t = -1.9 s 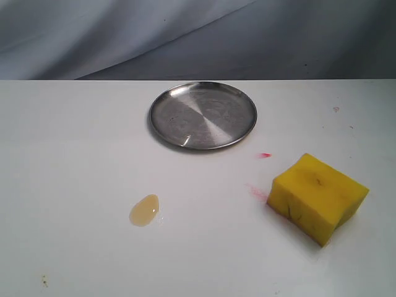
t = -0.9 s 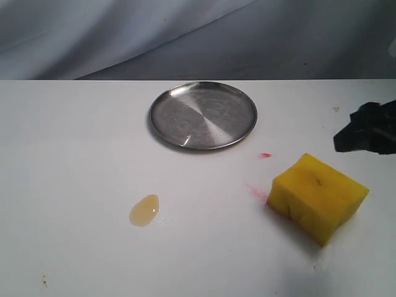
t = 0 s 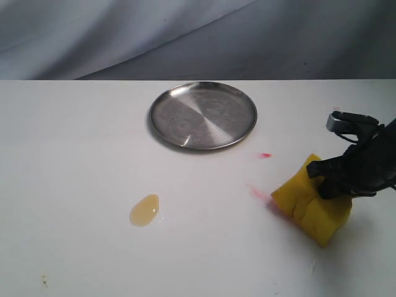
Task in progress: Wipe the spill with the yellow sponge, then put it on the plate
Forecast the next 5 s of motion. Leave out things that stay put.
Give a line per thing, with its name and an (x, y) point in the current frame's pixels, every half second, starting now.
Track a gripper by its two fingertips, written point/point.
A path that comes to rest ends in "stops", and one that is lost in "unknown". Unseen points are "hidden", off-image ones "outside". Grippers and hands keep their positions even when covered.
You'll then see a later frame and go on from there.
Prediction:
yellow sponge: (314, 200) (225, 194) (137, 189) (138, 206) (177, 201) (217, 205) (152, 210) (173, 215) (229, 207) (159, 206) (128, 224)
robot's right gripper: (325, 199)/(336, 200) (251, 191)/(260, 189) (142, 174)/(150, 172) (142, 193)/(150, 190) (190, 187)/(195, 183) (226, 192)/(232, 189) (128, 197)/(134, 193) (187, 204)/(192, 200) (262, 198)/(267, 195) (152, 194)/(157, 191) (118, 216)/(123, 212)

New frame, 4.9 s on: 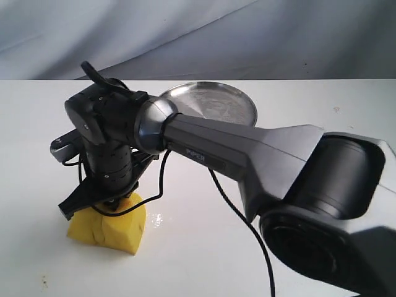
yellow sponge: (108, 222) (205, 234) (220, 218) (130, 199) (162, 115) (204, 74) (222, 108) stops
robot's right gripper: (112, 212)/(117, 208) (210, 220)/(214, 216) (251, 206)/(257, 204) (139, 184)/(144, 182) (171, 110)/(176, 110) (211, 72)/(219, 74) (206, 78)/(231, 83) (285, 72)/(285, 72) (366, 111)/(366, 111) outside outside

